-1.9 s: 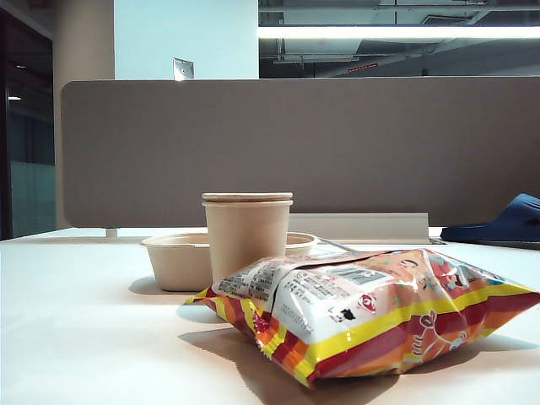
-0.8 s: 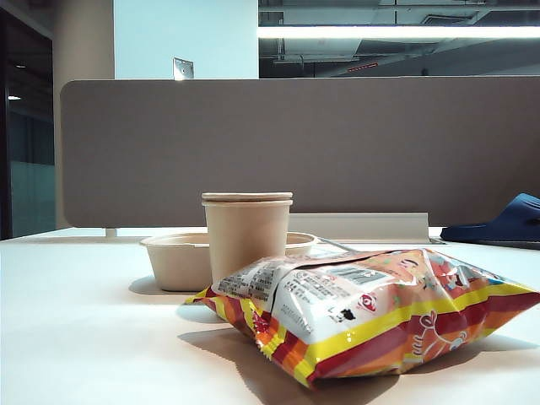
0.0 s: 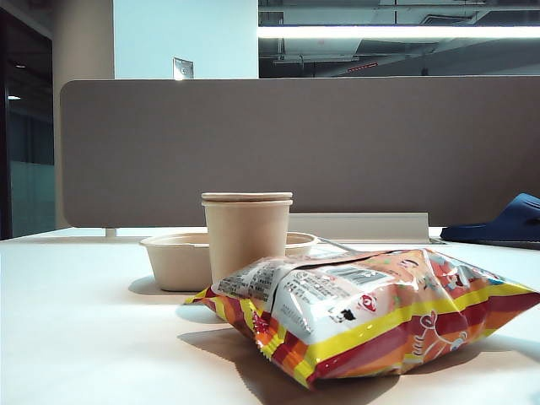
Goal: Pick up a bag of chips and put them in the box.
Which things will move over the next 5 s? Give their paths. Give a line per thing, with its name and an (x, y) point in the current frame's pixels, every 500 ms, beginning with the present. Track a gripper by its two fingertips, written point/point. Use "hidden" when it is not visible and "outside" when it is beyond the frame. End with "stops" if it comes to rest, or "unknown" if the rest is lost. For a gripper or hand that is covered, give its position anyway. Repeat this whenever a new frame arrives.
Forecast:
colorful bag of chips: (359, 311) (359, 311) (359, 311) (359, 311) (359, 311) (358, 310) (355, 309) (358, 303) (360, 300) (359, 298) (349, 284)
robot's left gripper: outside outside outside (177, 124)/(178, 123) (194, 176)/(206, 163) (197, 224)/(207, 210) (198, 233)/(225, 192) (202, 242)/(230, 204) (204, 238)/(232, 200) stops
robot's right gripper: outside (521, 91)/(521, 91) (451, 158)/(451, 158) (448, 203)/(457, 207) (422, 211)/(484, 249) (397, 202)/(473, 273) (371, 240)/(440, 320) (379, 256)/(429, 314) (392, 271)/(417, 300) (396, 273)/(406, 286) (398, 267)/(405, 278)

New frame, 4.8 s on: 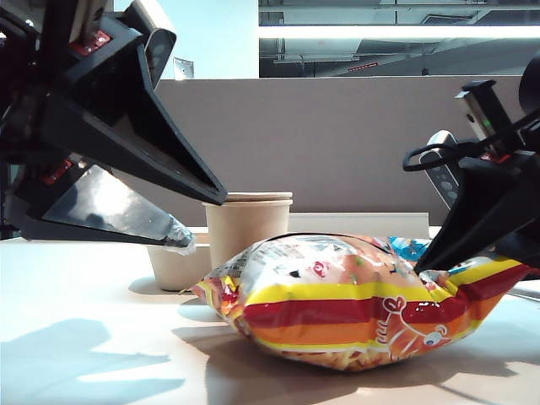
colorful bag of chips: (357, 298) (336, 258) (311, 195) (287, 125) (272, 98) (265, 128) (249, 173) (234, 197) (227, 208) (218, 216) (215, 219)
robot's left gripper: (204, 238)/(231, 200) (203, 236)/(231, 201) (193, 168)/(216, 130) (147, 30)/outside outside (105, 37)/outside (103, 42)/(119, 7) (102, 43)/(119, 8) (102, 46)/(119, 13) stops
robot's right gripper: (398, 269)/(405, 280) (386, 217)/(391, 232) (382, 135)/(384, 151) (352, 71)/(352, 86) (324, 42)/(325, 53) (296, 97)/(298, 104) (267, 145)/(270, 151) (257, 167)/(261, 171) (244, 190)/(248, 195) (246, 209)/(251, 213) (248, 219)/(253, 224)

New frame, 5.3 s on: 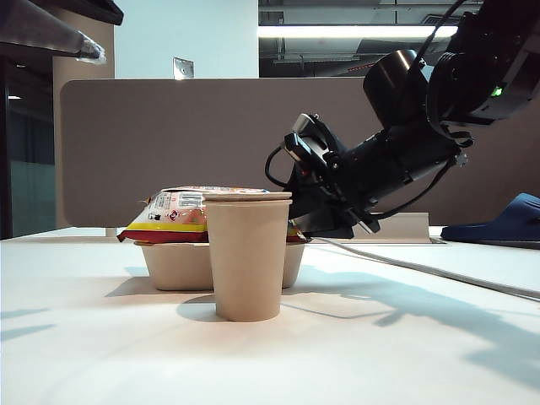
robot's left gripper: (99, 48)/(118, 18) (98, 52)/(116, 22) (96, 54)/(115, 26) (85, 3)/outside outside outside outside outside outside/(13, 99) outside/(15, 168) outside/(7, 174)
robot's right gripper: (244, 219)/(256, 229) (254, 198)/(272, 212) (292, 124)/(309, 138) outside outside outside outside outside/(505, 10) (430, 50)/(449, 70) (432, 107)/(441, 113) (436, 142)/(441, 144)

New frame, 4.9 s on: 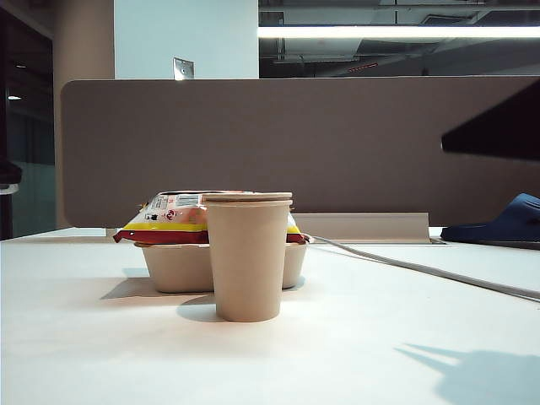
robot's left gripper: outside/(7, 173) outside/(7, 174) (0, 177)/(7, 175) (0, 177)/(7, 174) (0, 177)/(7, 175) outside/(2, 175) outside outside stops
robot's right gripper: (434, 121)/(439, 123) (447, 192)/(451, 192) (465, 241)/(470, 240) (481, 277)/(485, 276) (481, 277)/(485, 276) (484, 271)/(488, 269) outside outside outside outside unknown

